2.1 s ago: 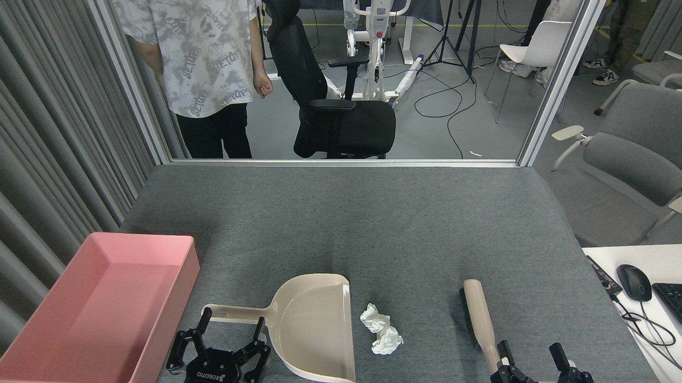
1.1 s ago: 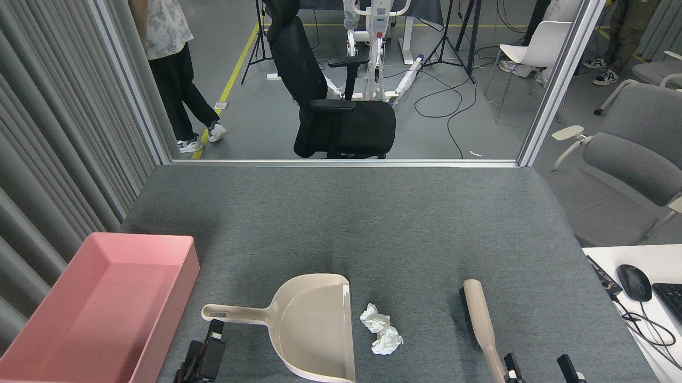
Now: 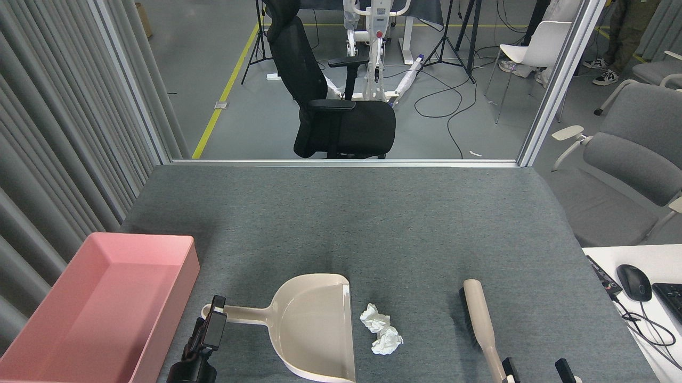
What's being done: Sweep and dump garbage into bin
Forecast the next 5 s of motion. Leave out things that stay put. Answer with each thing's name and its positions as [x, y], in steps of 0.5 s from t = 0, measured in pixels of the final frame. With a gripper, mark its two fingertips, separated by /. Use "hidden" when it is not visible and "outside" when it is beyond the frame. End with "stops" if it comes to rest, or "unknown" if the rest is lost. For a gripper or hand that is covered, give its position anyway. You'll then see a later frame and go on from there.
beige hand brush: [481, 330] [481, 330] [481, 330] [481, 330] [481, 330] [481, 330] [481, 330] [480, 329] [479, 329] [473, 336] [429, 342]
crumpled white paper ball: [374, 318] [374, 318] [374, 318] [374, 318] [374, 318] [374, 318] [374, 318] [374, 318] [374, 318] [374, 318] [355, 321]
crumpled white paper ball: [387, 340] [387, 340] [387, 340] [387, 340] [387, 340] [387, 340] [387, 340] [387, 340] [387, 340] [387, 340] [367, 345]
robot's left gripper: [202, 318]/[216, 297] [206, 309]/[218, 290] [211, 300]/[219, 290] [214, 295]/[217, 291] stops
robot's right gripper: [559, 359]/[509, 358] [558, 369]/[509, 368] [559, 370]/[509, 370] [559, 372]/[510, 372] [558, 375]/[509, 374] [542, 382]/[493, 381] outside [531, 373]/[489, 368] [512, 366]/[498, 365] [497, 376]/[497, 376] outside

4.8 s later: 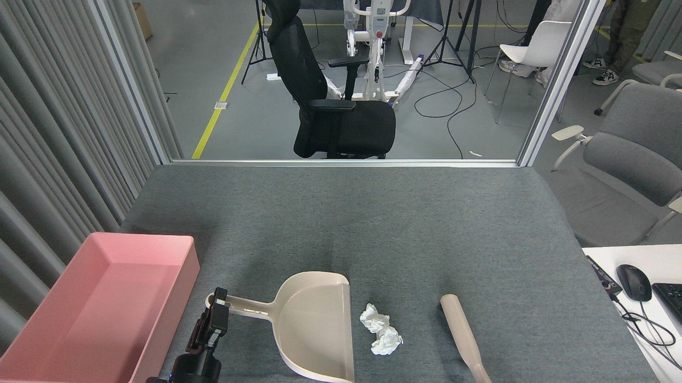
beige dustpan: [305, 322] [304, 324] [303, 324] [303, 324] [303, 324] [302, 324] [298, 322] [273, 307] [236, 279] [146, 252] [67, 237]
beige hand brush: [466, 345] [391, 339] [335, 329] [365, 305] [464, 318] [493, 329] [474, 344] [465, 350] stops
crumpled white paper ball: [374, 318] [336, 323] [305, 327] [293, 326] [294, 327] [293, 327] [290, 324] [265, 308] [228, 280] [138, 256] [77, 248]
crumpled white paper ball: [387, 340] [346, 350] [314, 358] [305, 361] [305, 360] [305, 360] [301, 357] [274, 343] [236, 316] [147, 290] [79, 278]
robot's left gripper: [215, 293]/[218, 290] [213, 299]/[217, 295] [214, 301]/[217, 297] [214, 302]/[218, 298] [214, 302]/[218, 297] [214, 299]/[214, 299] [211, 295]/[211, 295] [181, 280]/[181, 280] [132, 249]/[132, 249] [32, 221]/[32, 221] outside
robot's right gripper: outside outside [353, 374]/[353, 374] [395, 340]/[395, 340] [543, 359]/[496, 357] [554, 364]/[505, 363] [556, 367]/[507, 365] [556, 370]/[508, 368] [555, 373]/[506, 371] [548, 375]/[500, 373] [547, 376]/[500, 373]

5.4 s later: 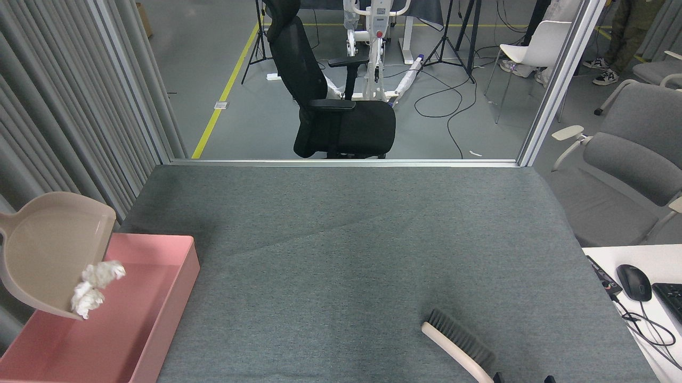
beige dustpan: [47, 250] [67, 221] [217, 250] [304, 310] [325, 322] [324, 325] [316, 330] stops
crumpled white paper ball: [103, 273] [137, 297] stops
crumpled white paper ball: [86, 299] [154, 321] stops
robot's left gripper: outside outside [119, 193]/[119, 193] [220, 251]/[220, 251] [255, 269]/[255, 269] [238, 291]/[255, 277] [222, 292]/[257, 284] [157, 276]/[208, 286] [142, 293]/[194, 301] [150, 313]/[201, 324] [161, 320]/[211, 328]
robot's right gripper: [547, 376]/[500, 373] [548, 377]/[500, 375] [544, 376]/[496, 373] [543, 377]/[496, 374] [544, 381]/[496, 378] [544, 382]/[496, 380] [546, 382]/[499, 380] [546, 382]/[499, 379] [562, 362]/[512, 361] [586, 343]/[533, 342] [561, 343]/[511, 343]

